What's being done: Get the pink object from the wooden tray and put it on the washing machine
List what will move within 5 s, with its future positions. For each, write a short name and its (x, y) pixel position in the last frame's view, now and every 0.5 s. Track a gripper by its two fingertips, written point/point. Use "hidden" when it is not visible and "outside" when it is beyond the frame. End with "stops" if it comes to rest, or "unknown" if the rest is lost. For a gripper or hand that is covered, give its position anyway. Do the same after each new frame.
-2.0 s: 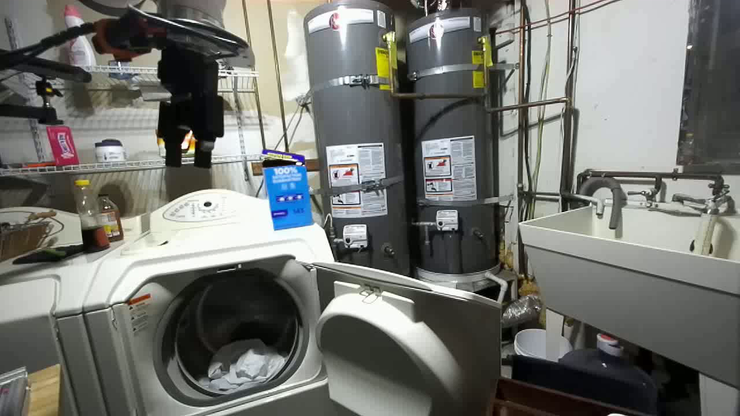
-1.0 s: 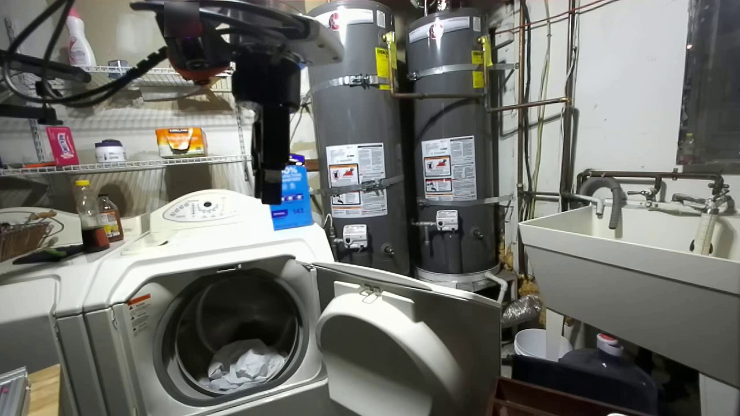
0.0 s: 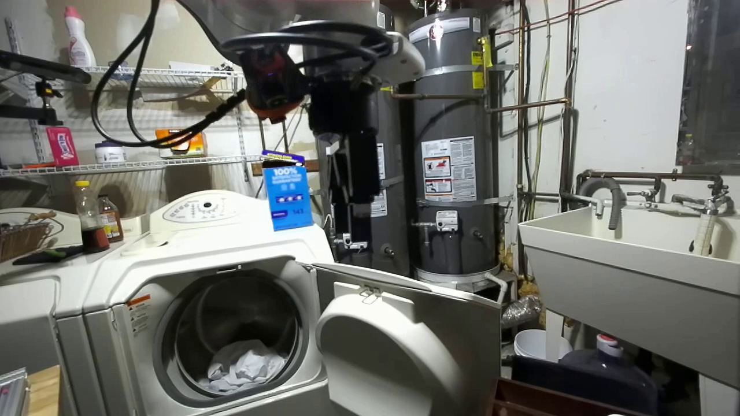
gripper: (363, 239)/(346, 233) (418, 294)/(375, 268) (457, 353)/(410, 315) (520, 357)/(462, 325) (543, 395)/(480, 369) (552, 393)/(488, 372) (533, 405)/(474, 388) outside outside outside outside

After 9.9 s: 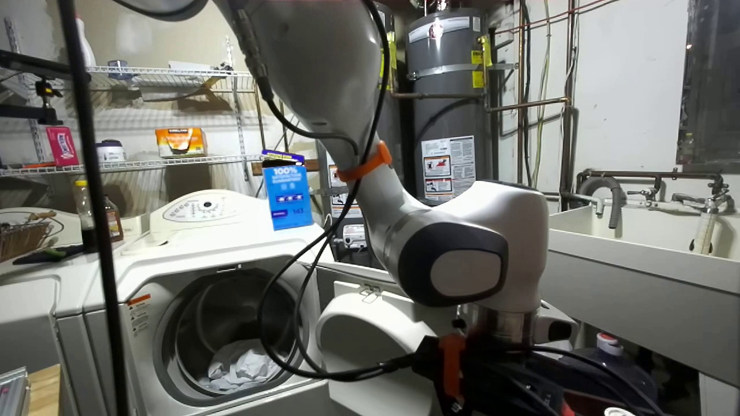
small pink object: hidden hidden hidden hidden hidden hidden hidden hidden hidden (350, 213) (318, 215)
gripper: outside outside outside outside outside outside outside (500, 381)/(498, 380) (433, 253)/(431, 253) (341, 213)/(340, 213) (350, 217)/(349, 217)

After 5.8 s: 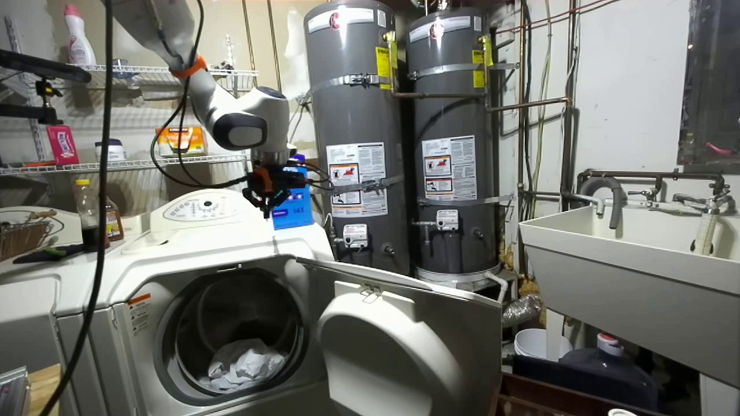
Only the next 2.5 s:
small pink object: (266, 217) (241, 211) (241, 223) (242, 230) stops
gripper: (267, 218)/(266, 218) (240, 210)/(239, 210) (242, 224)/(241, 224) (243, 227)/(242, 227) (246, 232)/(245, 232) (252, 224)/(239, 227)

